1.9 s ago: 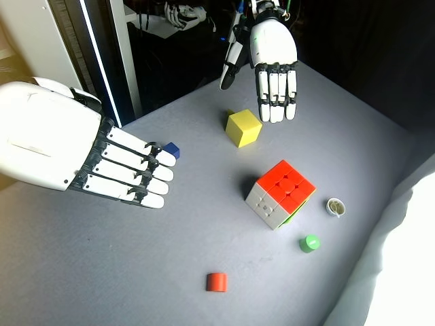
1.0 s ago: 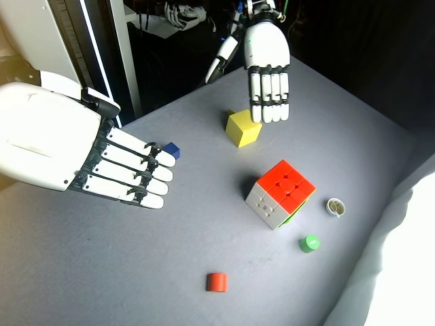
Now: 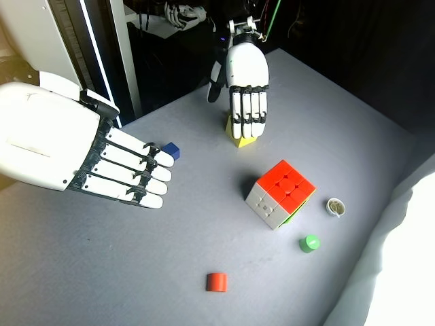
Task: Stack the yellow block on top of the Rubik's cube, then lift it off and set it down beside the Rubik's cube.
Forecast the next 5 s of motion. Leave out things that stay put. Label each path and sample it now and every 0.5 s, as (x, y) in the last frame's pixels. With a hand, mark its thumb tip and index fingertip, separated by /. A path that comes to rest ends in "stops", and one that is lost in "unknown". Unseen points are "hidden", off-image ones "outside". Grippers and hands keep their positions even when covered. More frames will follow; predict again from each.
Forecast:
large yellow block: (243, 128) (243, 128) (243, 128) (243, 128) (242, 127) (243, 127) (248, 129) (262, 129) (278, 134) (279, 150) (279, 166)
right white robot hand: (211, 101)/(237, 138) (213, 111)/(241, 146) (224, 122)/(250, 151) (226, 125)/(252, 151) (230, 122)/(250, 151) (234, 121)/(248, 149) (240, 120)/(252, 149) (253, 119)/(267, 151) (268, 122)/(285, 158) (268, 138)/(285, 175) (269, 153)/(286, 192)

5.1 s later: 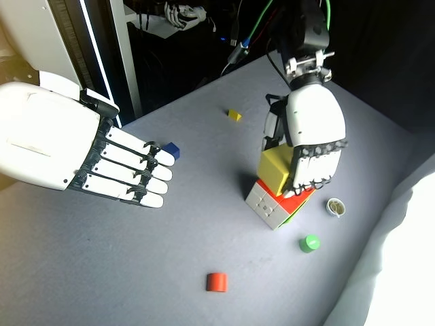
large yellow block: (279, 169) (281, 173) (292, 175) (292, 175) (293, 175) (291, 178) (288, 181) stops
left white robot hand: (118, 114)/(173, 161) (118, 113)/(175, 160) (118, 113)/(174, 161) (118, 113)/(173, 161) (118, 113)/(172, 162) (118, 113)/(173, 162) (118, 114)/(171, 162) (128, 123)/(184, 177) (154, 148)/(215, 201) (157, 156)/(242, 204) (196, 165)/(296, 201)
right white robot hand: (269, 156)/(286, 196) (271, 160)/(287, 200) (281, 162)/(301, 201) (281, 163)/(302, 202) (281, 164)/(303, 203) (271, 173)/(319, 216) (258, 172)/(328, 221) (251, 164)/(331, 214) (256, 157)/(333, 202) (261, 149)/(335, 192) (263, 139)/(331, 180)

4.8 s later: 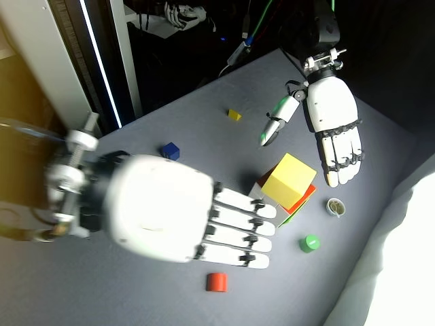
left white robot hand: (167, 170)/(275, 213) (241, 158)/(328, 184) (268, 151)/(345, 178) (272, 153)/(344, 178) (276, 155)/(343, 177) (280, 158)/(343, 177) (278, 161)/(344, 179) (275, 160)/(338, 168) (273, 162)/(330, 162) (272, 166)/(323, 162) (272, 170)/(314, 166)
right white robot hand: (262, 145)/(333, 186) (264, 131)/(328, 170) (262, 123)/(322, 153) (259, 121)/(317, 150) (257, 118)/(313, 146) (255, 116)/(309, 142) (256, 118)/(312, 143) stops

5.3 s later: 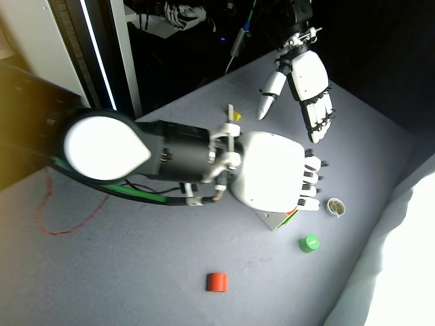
left white robot hand: (269, 170)/(315, 168) (209, 151)/(250, 151) (194, 156)/(232, 160) (193, 153)/(232, 158) (192, 151)/(231, 155) (191, 155)/(231, 160) (191, 157)/(231, 162) (189, 148)/(239, 166) (191, 139)/(239, 166) (193, 122)/(249, 159) (199, 103)/(265, 143)

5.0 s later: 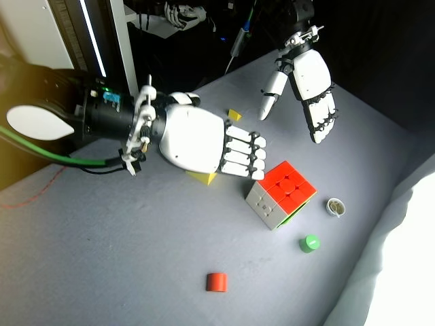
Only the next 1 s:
left white robot hand: (199, 103)/(265, 143) (166, 108)/(236, 150) (139, 113)/(213, 156)
right white robot hand: (261, 120)/(317, 143) (261, 119)/(311, 141) (262, 119)/(307, 140)

